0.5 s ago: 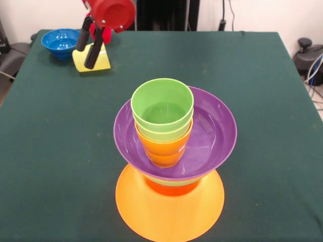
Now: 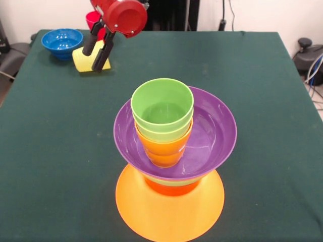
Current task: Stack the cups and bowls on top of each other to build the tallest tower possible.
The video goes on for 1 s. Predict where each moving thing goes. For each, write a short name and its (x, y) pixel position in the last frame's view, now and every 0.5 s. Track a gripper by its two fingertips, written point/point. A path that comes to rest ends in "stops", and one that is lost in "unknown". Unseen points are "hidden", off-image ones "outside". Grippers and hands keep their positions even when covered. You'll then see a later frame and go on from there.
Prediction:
gripper: (95, 69)/(88, 56) (113, 75)/(107, 63) (132, 73)/(127, 61)

